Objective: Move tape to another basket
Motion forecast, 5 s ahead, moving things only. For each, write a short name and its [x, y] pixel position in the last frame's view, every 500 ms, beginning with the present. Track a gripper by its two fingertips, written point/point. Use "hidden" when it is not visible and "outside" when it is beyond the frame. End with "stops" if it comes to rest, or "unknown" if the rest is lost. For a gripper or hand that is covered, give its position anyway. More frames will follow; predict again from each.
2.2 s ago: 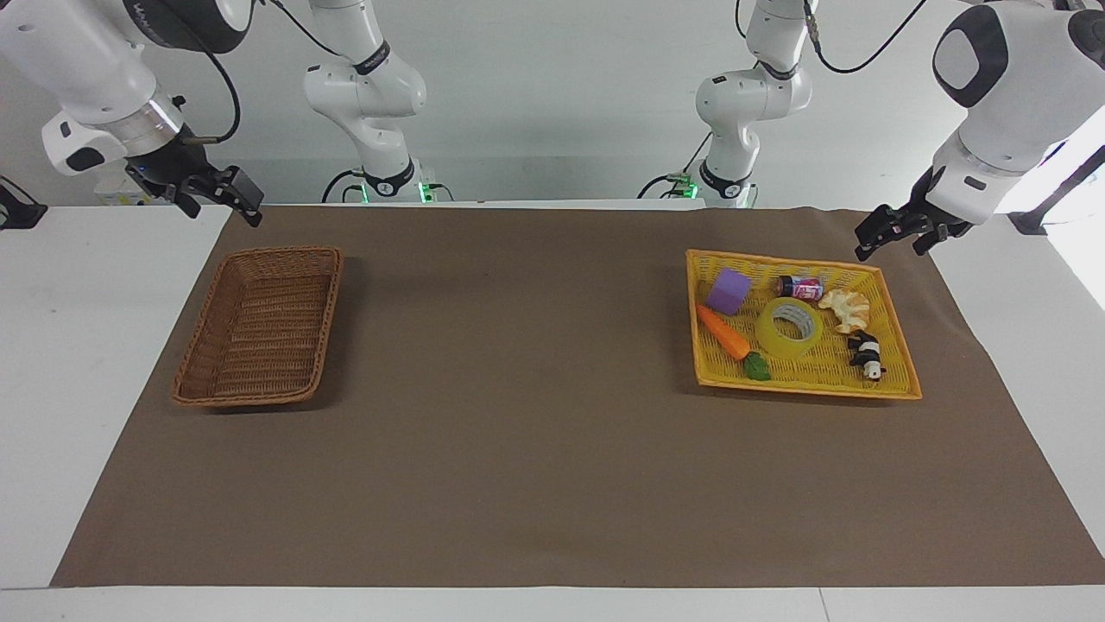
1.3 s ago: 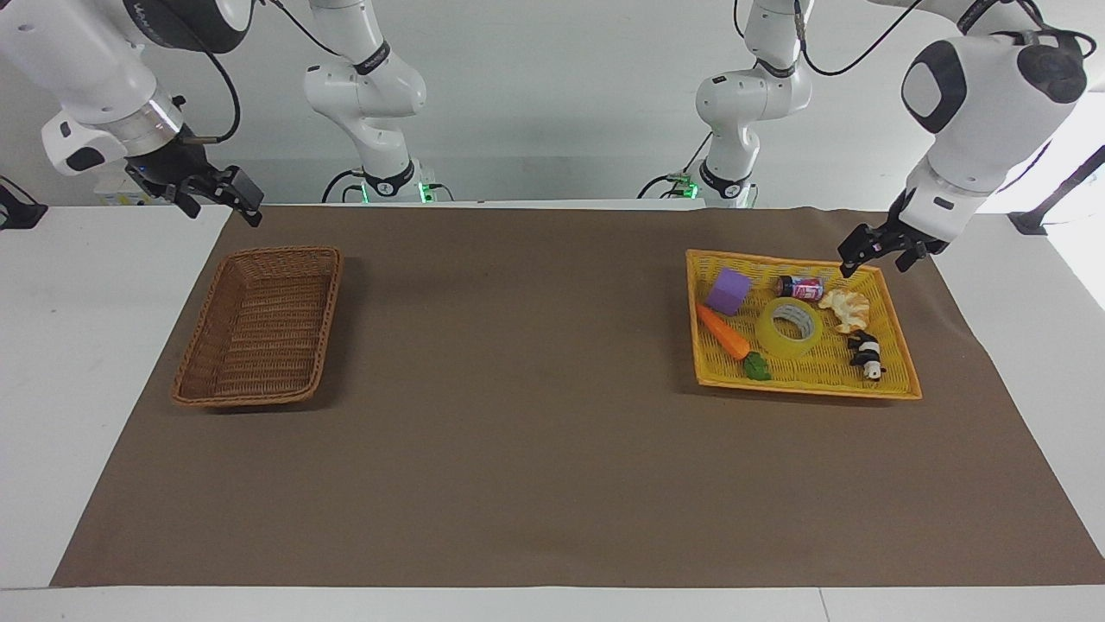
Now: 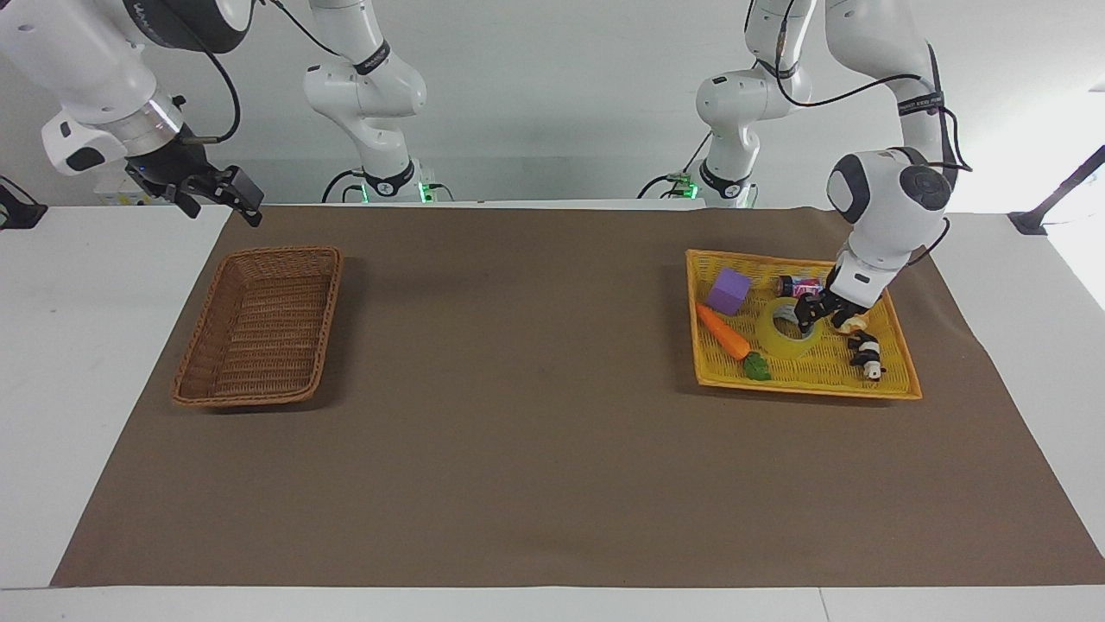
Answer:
yellow tape roll: [789, 328] [789, 329] [789, 331] [781, 332] [700, 322] [599, 281] [613, 290] [614, 288] stops
robot's left gripper: [805, 331]/[836, 326] [798, 336]/[823, 332] [799, 337]/[809, 335] [817, 339]/[827, 337] [714, 333]/[723, 333] [610, 295]/[620, 297] [626, 303]/[636, 305] [626, 299]/[636, 300] stops
robot's right gripper: [197, 213]/[255, 221] [197, 213]/[255, 221] [197, 213]/[255, 221] [197, 213]/[255, 221] [197, 213]/[254, 221] [189, 211]/[246, 216] [300, 224]/[333, 201] [452, 264]/[479, 233] [528, 293]/[557, 266] [566, 288]/[595, 264] [581, 283]/[612, 259]

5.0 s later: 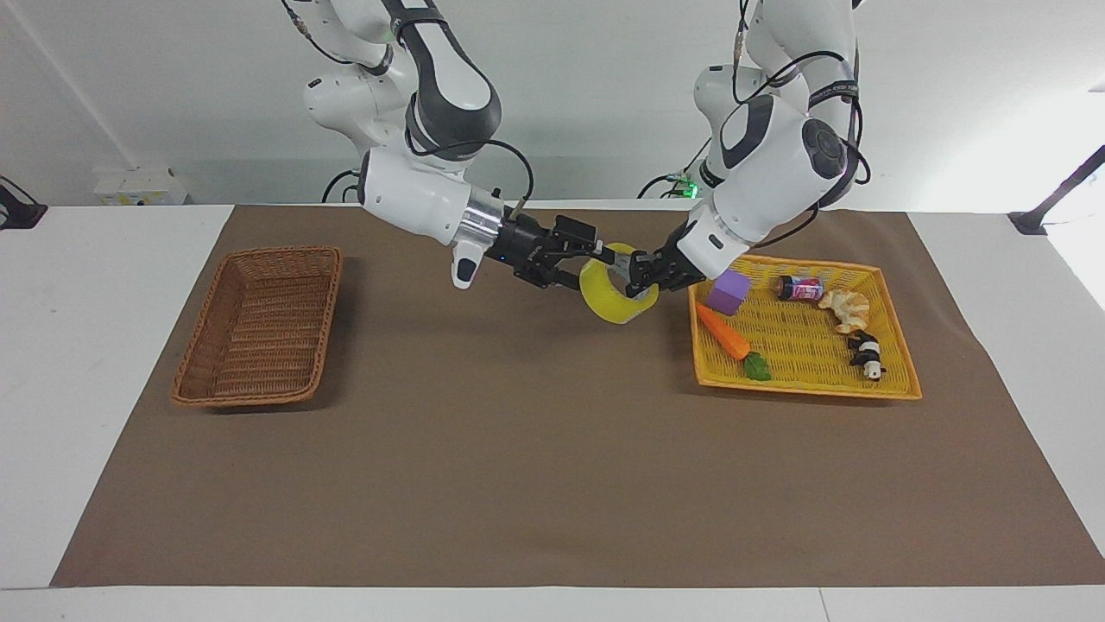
yellow tape roll: [620, 283] [620, 283] [623, 283] [622, 285] [574, 299] [442, 308] [298, 283] [262, 288] [269, 304] [278, 313] [273, 317]
robot's left gripper: [631, 295]/[640, 297] [632, 295]/[641, 297] [635, 296]/[645, 297] [634, 294]/[646, 295] [695, 253]/[739, 254] [864, 260]/[911, 261] [895, 259]/[944, 255] [897, 258]/[948, 254] [880, 262]/[938, 258] stops
robot's right gripper: [582, 283]/[612, 259] [587, 282]/[613, 262] [594, 281]/[612, 267] [594, 282]/[612, 268] [565, 293]/[583, 280] [406, 313]/[417, 300] [257, 273]/[265, 258] [232, 296]/[238, 281] [245, 307]/[252, 293] [257, 315]/[266, 301] [240, 323]/[257, 296]

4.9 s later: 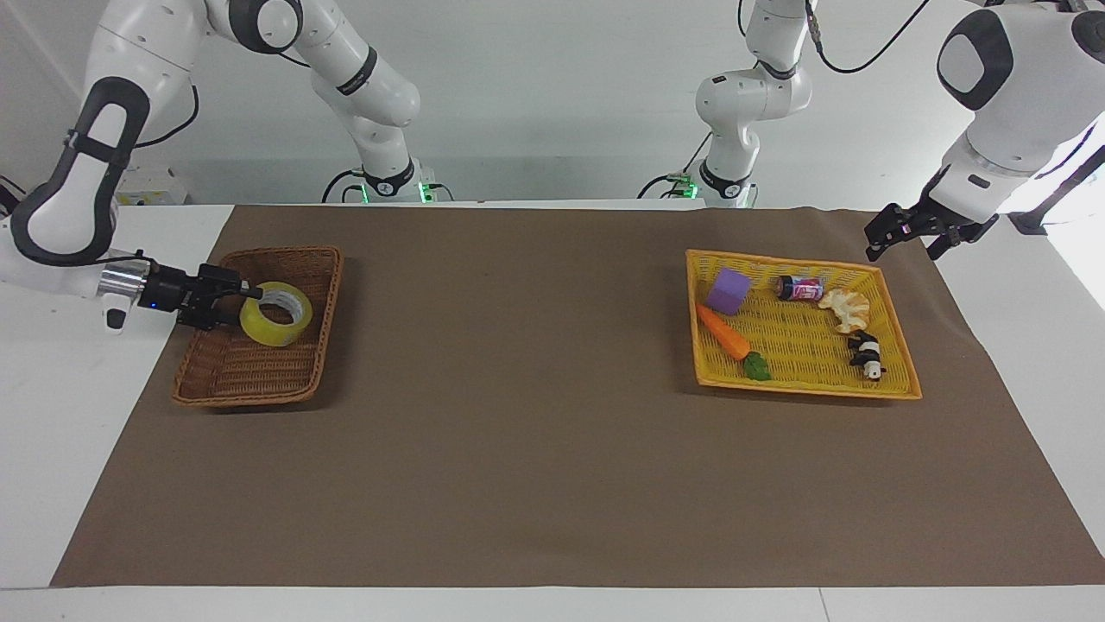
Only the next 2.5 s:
robot's right gripper: [245, 321]/[261, 296] [222, 325]/[247, 296] [187, 288]/[236, 268] [176, 227]/[237, 225] [178, 221]/[242, 219] [172, 214]/[236, 215]

